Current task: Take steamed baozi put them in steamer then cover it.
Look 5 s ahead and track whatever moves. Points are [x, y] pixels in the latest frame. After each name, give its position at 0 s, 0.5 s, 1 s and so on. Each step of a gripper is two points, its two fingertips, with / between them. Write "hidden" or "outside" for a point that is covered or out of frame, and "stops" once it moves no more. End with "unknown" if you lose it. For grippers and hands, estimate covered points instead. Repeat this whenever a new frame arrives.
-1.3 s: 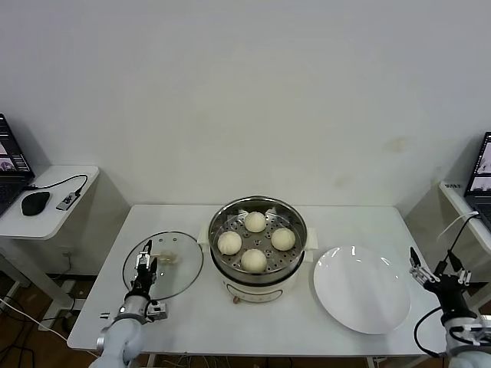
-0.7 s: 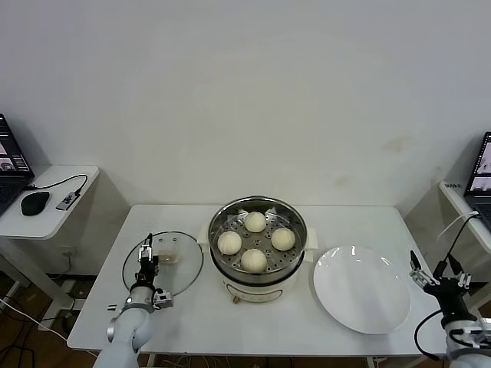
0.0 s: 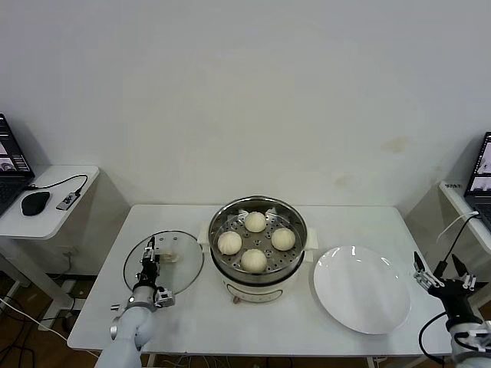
glass lid with cream handle: [164, 263] [162, 264] [151, 265] [138, 259] [148, 243] [179, 228] [228, 222] [254, 225] [259, 230] [258, 234] [258, 235]
robot's left gripper: [153, 236]/[159, 249] [155, 241]/[156, 244] [148, 242]/[149, 243] [121, 234]/[122, 236] [123, 212]/[124, 213] [163, 198]/[164, 200] [220, 189]/[221, 191] [253, 192]/[253, 194] [255, 198]/[255, 200] [253, 201]/[253, 203] [252, 204]/[252, 206]
robot's right gripper: [452, 255]/[416, 251] [454, 257]/[418, 254] [454, 254]/[418, 250] [448, 252]/[412, 248] [443, 255]/[408, 251] [441, 262]/[406, 258] [443, 266]/[407, 261] stops

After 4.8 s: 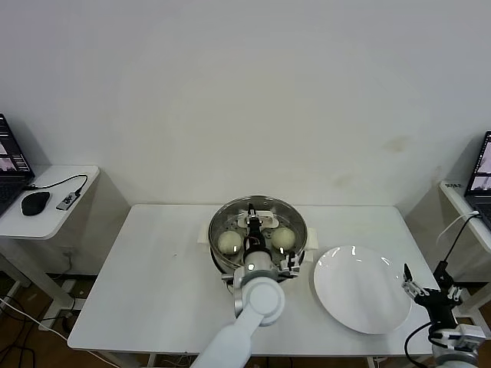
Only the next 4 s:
robot's left gripper: [253, 203]/[253, 205] [252, 204]/[252, 207] [255, 201]/[256, 210] [257, 199]/[261, 223] [249, 202]/[256, 227] [185, 198]/[209, 219] [157, 236]/[190, 246] [149, 284]/[182, 289] [146, 293]/[179, 297]
robot's right gripper: [442, 268]/[407, 263] [442, 268]/[406, 263] [442, 269]/[407, 263] [443, 269]/[408, 264] [441, 270]/[406, 265] [418, 272]/[384, 270] [392, 282]/[360, 282] [384, 294]/[352, 296] [382, 297]/[350, 299]

